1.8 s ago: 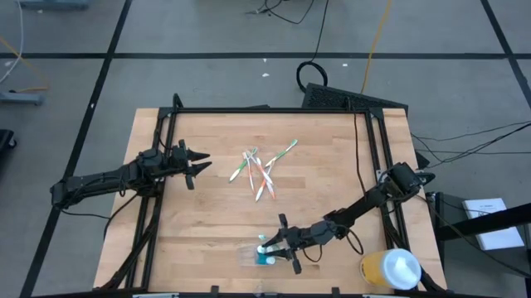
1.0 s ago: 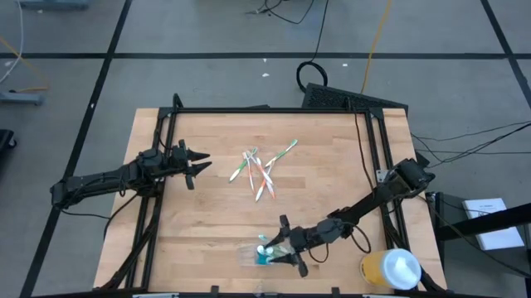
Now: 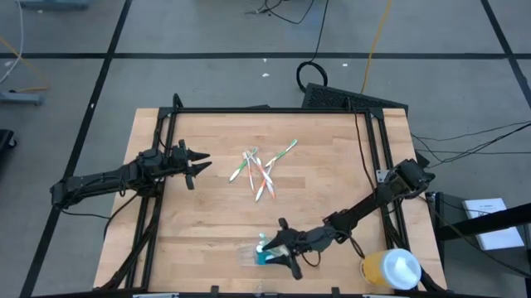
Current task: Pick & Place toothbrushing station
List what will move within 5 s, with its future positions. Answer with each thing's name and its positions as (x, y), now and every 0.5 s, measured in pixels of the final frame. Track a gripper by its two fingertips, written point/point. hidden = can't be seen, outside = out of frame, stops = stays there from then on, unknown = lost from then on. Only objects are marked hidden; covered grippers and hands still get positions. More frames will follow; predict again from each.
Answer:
green and white toothbrush: (281, 154) (281, 154) (281, 154) (281, 154) (283, 159) (286, 164) stops
robot's left gripper: (210, 156)/(212, 162) (210, 156)/(212, 162) (210, 156)/(212, 162) (210, 156)/(212, 162) (210, 156)/(212, 162) (210, 156)/(212, 162) (210, 156)/(212, 162) (209, 151)/(211, 157) (204, 144)/(206, 150) stops
robot's right gripper: (265, 261)/(263, 250) (275, 266)/(271, 254) (265, 185)/(268, 176) (272, 154)/(276, 150) (274, 164)/(278, 159) (271, 167)/(274, 163) (261, 172)/(262, 167) (276, 177)/(276, 170) (293, 182)/(295, 175) (269, 179)/(272, 171) (265, 182)/(268, 175)

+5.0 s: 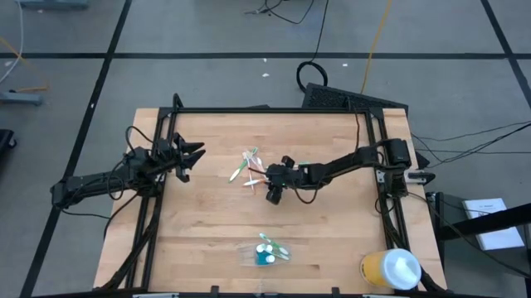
pink and white toothbrush: (261, 168) (256, 174) (250, 169) (243, 166) (236, 164) stops
robot's left gripper: (205, 144)/(206, 150) (205, 144)/(206, 150) (205, 145)/(206, 151) (209, 152)/(209, 158) (209, 155)/(209, 164) (224, 156)/(224, 165) (234, 150)/(234, 165) (229, 150)/(228, 166) (234, 150)/(231, 166) (230, 153)/(226, 169) (229, 156)/(227, 165)
robot's right gripper: (265, 182)/(268, 175) (268, 179)/(269, 178) (262, 174)/(262, 173) (258, 164)/(259, 163) (249, 168)/(249, 167) (248, 168)/(249, 167) (248, 168)/(249, 167) (247, 171)/(247, 170) (247, 167)/(247, 166) stops

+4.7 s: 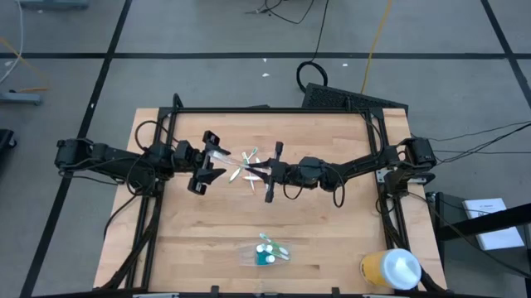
pink and white toothbrush: (232, 161) (234, 164) (235, 167) (230, 183) (226, 216) (234, 237) (239, 243) (244, 248) stops
robot's left gripper: (230, 153)/(226, 168) (229, 158)/(228, 163) (229, 160)/(229, 161) (233, 177)/(233, 177) (234, 222)/(234, 222) (243, 243)/(243, 243) (247, 246)/(247, 246) (250, 247)/(250, 247) (250, 247)/(250, 247) (250, 244)/(250, 244) (252, 242)/(252, 243)
robot's right gripper: (247, 166)/(247, 165) (247, 167)/(247, 166) (250, 171)/(252, 165) (287, 173)/(290, 163) (309, 175)/(311, 166) (313, 178)/(313, 169) stops

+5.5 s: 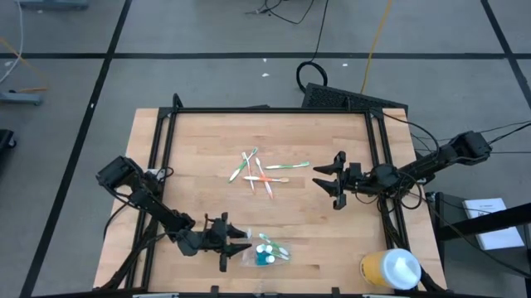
green and white toothbrush: (287, 166) (287, 166) (287, 166) (287, 166) (286, 165) (287, 162) (292, 159) (297, 156) (301, 154) (305, 154) (306, 158)
robot's left gripper: (251, 237)/(252, 245) (250, 228)/(250, 246) (237, 186)/(241, 201) (234, 159)/(241, 170) (229, 153)/(238, 162) (230, 154)/(238, 163) (231, 156)/(239, 166) stops
robot's right gripper: (313, 178)/(313, 169) (312, 179)/(313, 170) (310, 180)/(311, 171) (305, 165)/(309, 160) (303, 168)/(308, 165) (290, 158)/(295, 154) (285, 137)/(291, 135) (289, 136)/(294, 134) (293, 143)/(297, 140) (295, 145)/(297, 143) (289, 144)/(290, 142)

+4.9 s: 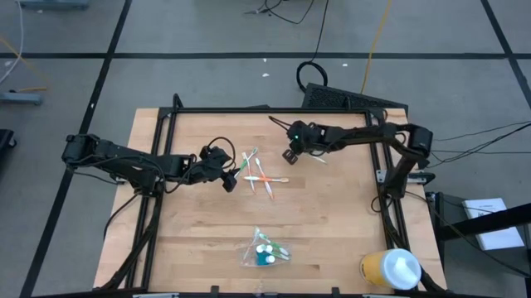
green and white toothbrush: (308, 155) (295, 176) (276, 210) (272, 227) (271, 241) (270, 252) (270, 252) (269, 252) (269, 256) (272, 263) (273, 265)
robot's right gripper: (291, 144)/(292, 142) (274, 168)/(275, 166) (264, 207)/(264, 205) (266, 244)/(265, 241) (265, 257)/(264, 254) (264, 258)/(263, 255) (264, 257)/(263, 254) (259, 251)/(259, 248) (260, 254)/(258, 246) (264, 259)/(262, 248) (275, 268)/(272, 257)

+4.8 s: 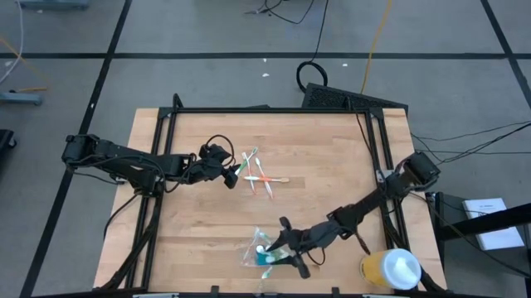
orange and white toothbrush: (250, 173) (250, 173) (250, 173) (250, 173) (250, 173) (250, 173) (250, 173) (251, 173) (247, 173) (239, 169) (250, 181)
robot's left gripper: (231, 155)/(240, 164) (231, 155)/(240, 164) (231, 155)/(240, 164) (232, 157)/(241, 166) (233, 157)/(241, 168) (235, 167)/(242, 178) (230, 169)/(239, 177) (233, 174)/(235, 176) (233, 175)/(233, 175) (231, 166)/(231, 167) (241, 164)/(242, 165)
robot's right gripper: (271, 263)/(267, 252) (276, 270)/(273, 260) (275, 270)/(271, 259) (288, 256)/(284, 244) (303, 215)/(302, 206) (321, 179)/(322, 172) stops

